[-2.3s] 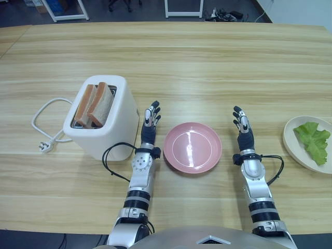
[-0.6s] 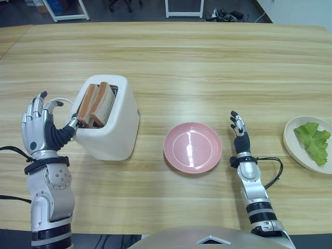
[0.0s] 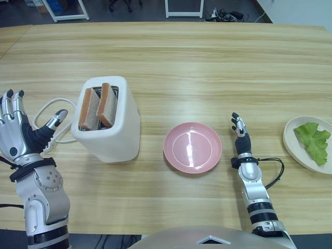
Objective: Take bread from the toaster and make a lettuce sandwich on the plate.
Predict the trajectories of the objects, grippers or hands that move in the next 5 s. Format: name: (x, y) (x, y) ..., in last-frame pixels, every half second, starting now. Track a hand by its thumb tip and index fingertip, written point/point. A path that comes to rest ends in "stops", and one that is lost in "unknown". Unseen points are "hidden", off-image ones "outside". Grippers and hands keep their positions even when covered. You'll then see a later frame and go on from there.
bread slice: (90, 109) (90, 109) (88, 109) (88, 109) (89, 109) (88, 109) (84, 99) (83, 70) (181, 127) (193, 147) (193, 148)
left robot hand: (65, 111)/(22, 92) (98, 119)/(65, 96) (94, 121)/(73, 101) (92, 119)/(74, 100) (96, 121)/(72, 108) (90, 118)/(79, 111) (82, 106)/(71, 100) (70, 68)/(55, 58) (168, 116)/(163, 110) (184, 137)/(181, 131) (185, 137)/(169, 96)
right robot hand: (240, 125)/(234, 114) (240, 125)/(234, 115) (240, 126)/(235, 116) (241, 126)/(236, 116) (242, 126)/(237, 116) (242, 126)/(237, 116) (242, 125)/(237, 116) (242, 125)/(237, 116) (241, 124)/(237, 115) (241, 124)/(237, 115) (244, 122)/(242, 110)

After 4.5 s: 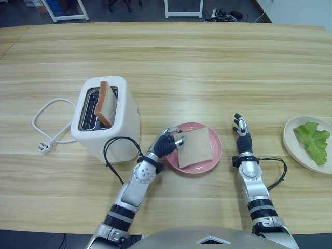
bread slice: (193, 147) (193, 148) (193, 148) (193, 148) (193, 148) (193, 148) (193, 148) (190, 147) (187, 146) stops
green lettuce leaf: (313, 141) (313, 141) (313, 141) (319, 139) (302, 117) (225, 122) (192, 136) (191, 143) stops
cream plate: (315, 145) (315, 145) (315, 145) (325, 144) (317, 140) stops
left robot hand: (184, 137)/(181, 131) (185, 137)/(169, 96) (172, 136)/(165, 108) (170, 138)/(166, 116) (171, 139)/(166, 117) (168, 136)/(165, 117) (167, 135)/(165, 118) (168, 137)/(166, 119) (168, 138)/(150, 91) (134, 124)/(105, 84) (110, 112)/(90, 97)
right robot hand: (241, 124)/(237, 115) (244, 122)/(242, 110) (292, 131)/(312, 111) (318, 138)/(327, 125) (306, 122)/(311, 112) (231, 127)/(233, 118) (201, 143)/(200, 133) (194, 162)/(197, 144) (210, 146)/(217, 119) (222, 133)/(230, 105) (220, 135)/(228, 109)

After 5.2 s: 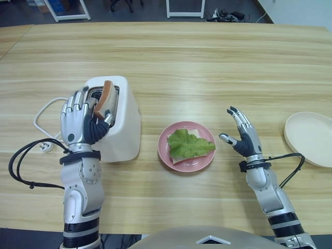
bread slice: (187, 146) (187, 146) (187, 146) (187, 146) (187, 146) (187, 146) (186, 146) (186, 145) (190, 144) (195, 143) (200, 143)
bread slice: (106, 103) (70, 61) (130, 99) (191, 137) (187, 138) (188, 141) (189, 140) (189, 140) (192, 140) (197, 139) (201, 139)
green lettuce leaf: (190, 144) (190, 144) (190, 144) (190, 144) (190, 145) (190, 145) (189, 144) (189, 143) (192, 143) (197, 143) (201, 142)
pink plate: (187, 147) (187, 147) (187, 147) (187, 147) (187, 147) (187, 147) (186, 146) (186, 145) (190, 145) (194, 144) (199, 143)
left robot hand: (108, 112)/(96, 101) (68, 70)/(47, 54) (125, 97)/(110, 87) (182, 125)/(173, 120) (176, 127)/(169, 122) (180, 130)/(172, 125) (183, 133)/(170, 114) (186, 137)/(168, 102) (184, 146)/(169, 116) (180, 157)/(172, 136) (177, 167)/(175, 156)
right robot hand: (220, 136)/(228, 110) (220, 136)/(228, 112) (228, 134)/(236, 112) (236, 131)/(245, 111) (222, 141)/(230, 115) (189, 174)/(189, 136) (188, 175)/(186, 140) (187, 175)/(184, 144) (195, 175)/(193, 150) (206, 174)/(205, 158) (217, 174)/(218, 165)

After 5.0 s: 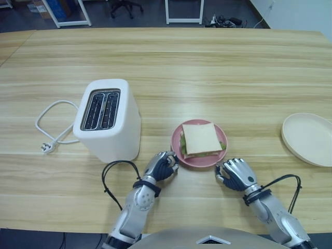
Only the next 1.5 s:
bread slice: (200, 143) (197, 113) stops
bread slice: (201, 139) (198, 108) stops
green lettuce leaf: (201, 142) (198, 112) stops
pink plate: (199, 143) (196, 114) stops
left robot hand: (177, 167)/(175, 156) (190, 137)/(188, 130) (148, 116)/(161, 89) (145, 111)/(154, 96)
right robot hand: (217, 174)/(218, 165) (211, 136)/(211, 129) (250, 118)/(241, 98) (248, 113)/(242, 99)

